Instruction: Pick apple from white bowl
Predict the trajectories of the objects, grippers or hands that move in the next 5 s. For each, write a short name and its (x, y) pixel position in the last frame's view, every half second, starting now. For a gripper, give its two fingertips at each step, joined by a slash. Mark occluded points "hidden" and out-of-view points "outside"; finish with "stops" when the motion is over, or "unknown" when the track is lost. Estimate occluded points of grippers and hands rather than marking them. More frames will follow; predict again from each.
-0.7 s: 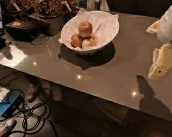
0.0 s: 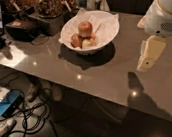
robot gripper with yellow fingers: (142, 71)/(140, 66) (136, 68)/(135, 63) (131, 65)/(130, 60) (121, 58)/(121, 54) (112, 51)/(112, 47) (103, 44)/(104, 41) (99, 41)/(100, 38) (94, 38)/(96, 36) (88, 33)/(90, 31) (85, 29)/(87, 28) (84, 30)/(86, 28)

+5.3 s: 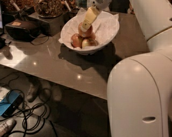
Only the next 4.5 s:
red apple with sticker: (85, 29) (85, 29) (85, 29) (85, 29) (85, 29) (85, 29) (84, 26) (81, 22) (78, 21) (77, 23)
robot gripper with yellow fingers: (83, 31)/(85, 29) (82, 34)/(84, 30) (81, 37)/(84, 32) (81, 38)/(84, 32) (83, 37)/(84, 32) (83, 37)/(84, 32) (82, 34)/(83, 29) (80, 31)/(81, 26) (78, 32)/(80, 25) (77, 34)/(78, 27)

